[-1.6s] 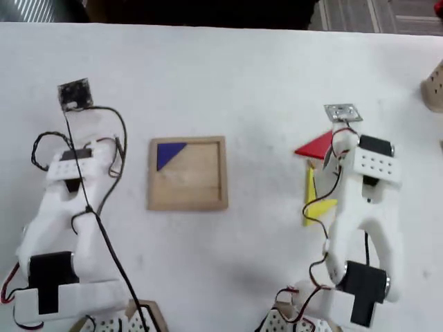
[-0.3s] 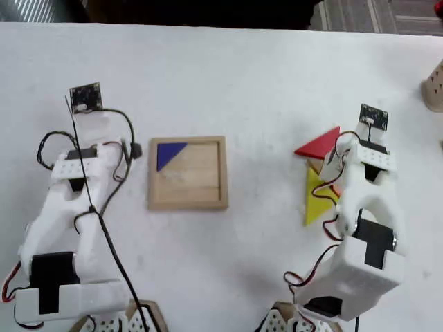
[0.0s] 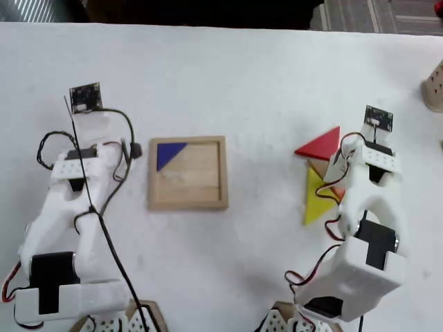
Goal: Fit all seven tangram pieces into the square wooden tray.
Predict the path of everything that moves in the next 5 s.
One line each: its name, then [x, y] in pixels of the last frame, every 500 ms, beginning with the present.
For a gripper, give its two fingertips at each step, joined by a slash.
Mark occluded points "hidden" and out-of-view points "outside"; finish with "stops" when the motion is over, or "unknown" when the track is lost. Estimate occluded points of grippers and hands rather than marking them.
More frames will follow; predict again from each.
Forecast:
orange parallelogram: [345, 192] [327, 180] [271, 168] [203, 160] hidden [203, 178] [203, 178] hidden hidden hidden hidden
left gripper: [96, 165]/[111, 165] [96, 165]/[111, 165] [96, 165]/[111, 165] [96, 165]/[111, 165] [96, 165]/[111, 165] [96, 165]/[111, 165] [112, 164]/[125, 165] [182, 183]/[191, 188] [195, 182]/[203, 187] [192, 170]/[199, 174] [190, 169]/[197, 173]
right gripper: [339, 187]/[354, 192] [321, 177]/[337, 178] [266, 170]/[281, 165] [200, 175]/[212, 163] [215, 186]/[230, 173] [258, 190]/[280, 176] [317, 199]/[341, 199] [328, 203]/[352, 206] stops

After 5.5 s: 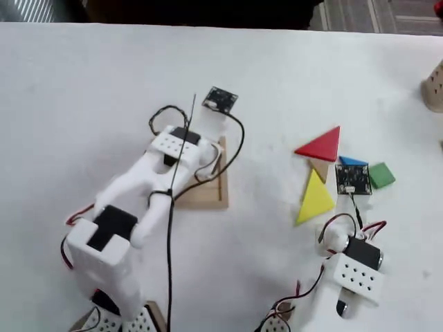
orange parallelogram: hidden hidden hidden [195, 147] [201, 163] stops
square wooden tray: [188, 174] [188, 172] [188, 171] [188, 172] [195, 187] stops
purple triangle: hidden hidden hidden [167, 152] [170, 168] hidden hidden hidden [170, 169] stops
left gripper: [190, 162]/[197, 166] [186, 158]/[194, 162] [183, 155]/[190, 158] [191, 178]/[199, 182] [199, 197]/[206, 202] [172, 194]/[180, 198] [152, 190]/[160, 193] [136, 185]/[144, 187] [120, 181]/[128, 182] [112, 181]/[120, 182] [108, 183]/[116, 183]
right gripper: [327, 203]/[350, 207] [327, 203]/[350, 207] [327, 203]/[350, 207] [327, 203]/[350, 207] [327, 203]/[350, 207] [327, 203]/[350, 207] [328, 195]/[352, 200] [329, 182]/[354, 190] [331, 169]/[356, 179] [341, 168]/[369, 172] [340, 177]/[369, 172]

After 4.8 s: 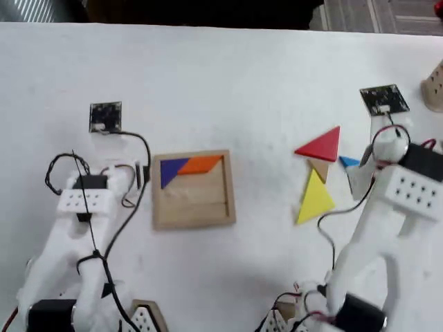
right gripper: [348, 169]/[379, 167] [328, 188]/[354, 180] [336, 184]/[360, 173] [361, 181]/[377, 164] [360, 178]/[373, 162] [359, 176]/[371, 160] [358, 174]/[368, 159] [353, 174]/[365, 159] [346, 174]/[361, 160] [345, 174]/[361, 160] [349, 174]/[364, 160]

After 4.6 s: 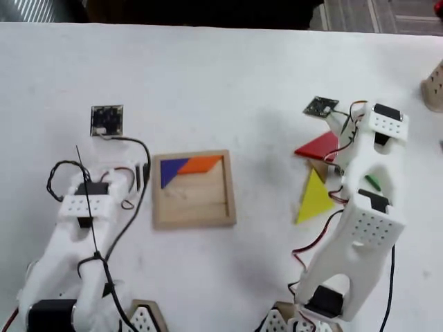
right gripper: [345, 174]/[361, 160] [351, 175]/[365, 161] [356, 176]/[369, 161] [357, 176]/[370, 162] [350, 175]/[367, 162] [343, 174]/[365, 162] [341, 171]/[363, 165] [338, 168]/[362, 167] [339, 167]/[363, 170] [341, 165]/[363, 170] [340, 161]/[361, 168]

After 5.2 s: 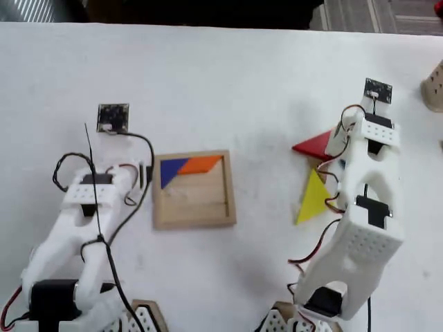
small blue triangle: [350, 167] [350, 166] [352, 165] [352, 165] [352, 166] [351, 166] [345, 163] [311, 165] [251, 183] hidden hidden
left gripper: [111, 183]/[120, 183] [111, 183]/[120, 183] [111, 183]/[120, 183] [111, 183]/[120, 183] [111, 183]/[120, 183] [111, 183]/[120, 183] [111, 183]/[120, 183] [106, 183]/[114, 183] [92, 179]/[101, 179] [81, 178]/[89, 177] [79, 178]/[87, 177]
right gripper: [339, 158]/[360, 167] [343, 158]/[359, 168] [347, 158]/[360, 169] [348, 158]/[360, 169] [348, 159]/[360, 169] [348, 159]/[359, 169] [341, 156]/[354, 166] [306, 159]/[320, 166] [244, 179]/[259, 181] [203, 196]/[218, 190] [198, 203]/[215, 192]

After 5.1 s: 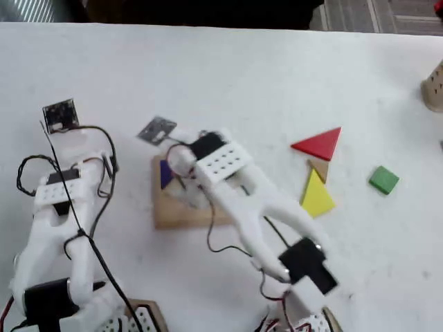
small blue triangle: hidden [204, 195] [204, 195] hidden [190, 200] hidden hidden hidden hidden hidden [204, 184]
left gripper: [79, 178]/[87, 177] [98, 173]/[106, 173] [154, 177]/[162, 180] [194, 188]/[201, 194] [190, 189]/[197, 195] [173, 204]/[180, 209] [172, 210]/[179, 216] [189, 200]/[195, 205] [188, 190]/[195, 196] [183, 182]/[189, 187] [179, 176]/[186, 181]
right gripper: [198, 205]/[216, 192] [266, 213]/[289, 203] [300, 216]/[324, 210] stops

